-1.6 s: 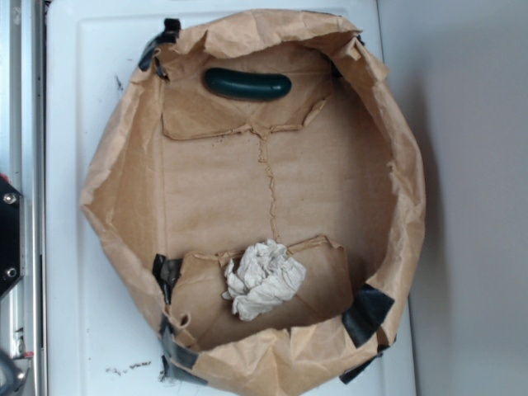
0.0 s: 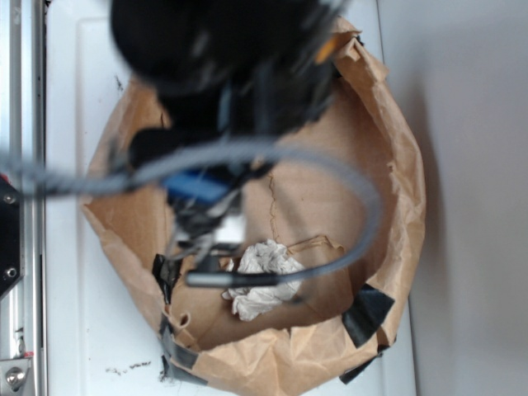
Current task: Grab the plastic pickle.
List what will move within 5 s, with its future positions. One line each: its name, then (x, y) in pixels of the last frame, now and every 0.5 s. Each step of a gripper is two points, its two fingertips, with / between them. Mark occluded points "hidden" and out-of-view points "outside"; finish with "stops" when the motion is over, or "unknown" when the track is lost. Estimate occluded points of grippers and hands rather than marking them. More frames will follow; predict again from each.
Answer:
black robot gripper: (216, 219)/(239, 116) (188, 203)/(211, 106) (214, 169)/(238, 78) (223, 160)/(244, 71) (237, 144)/(256, 58) (250, 168)/(268, 80) (257, 187)/(276, 95) (252, 160)/(267, 70) (238, 132)/(249, 48) (248, 127)/(258, 48) (257, 129)/(268, 53)

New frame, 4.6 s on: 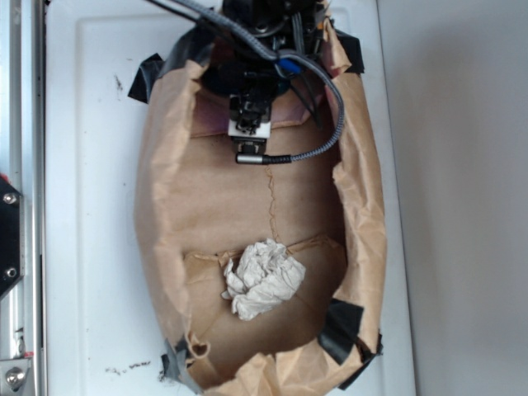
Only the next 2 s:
dark green plastic pickle: (248, 84) (248, 84) (246, 85) (241, 87) (226, 107)
black robot gripper: (250, 125)/(260, 48) (259, 130)/(270, 54) (260, 127)/(271, 60) (251, 115)/(261, 69) (237, 126)/(246, 94)

